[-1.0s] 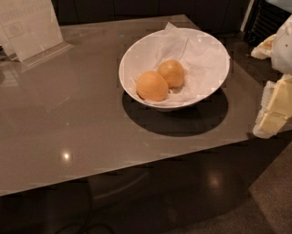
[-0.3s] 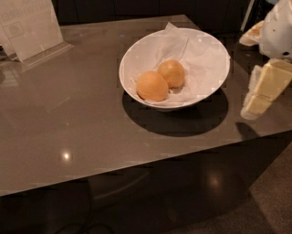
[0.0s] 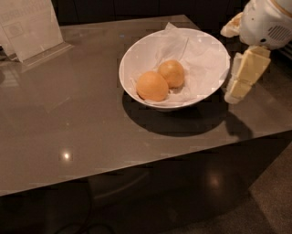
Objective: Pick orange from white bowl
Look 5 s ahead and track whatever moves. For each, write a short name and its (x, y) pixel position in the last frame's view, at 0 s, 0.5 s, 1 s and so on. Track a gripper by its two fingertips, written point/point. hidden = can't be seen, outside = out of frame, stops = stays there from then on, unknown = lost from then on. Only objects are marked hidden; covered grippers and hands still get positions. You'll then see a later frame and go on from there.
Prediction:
robot gripper: (231, 100)/(223, 33) (217, 90)/(207, 31) (212, 84)/(206, 41) (207, 78)/(204, 52) (202, 80)/(198, 50) (195, 82)/(190, 49) (188, 84)/(182, 52) (182, 85)/(175, 55) (177, 88)/(169, 58) (176, 90)/(169, 61) (174, 88)/(170, 63)

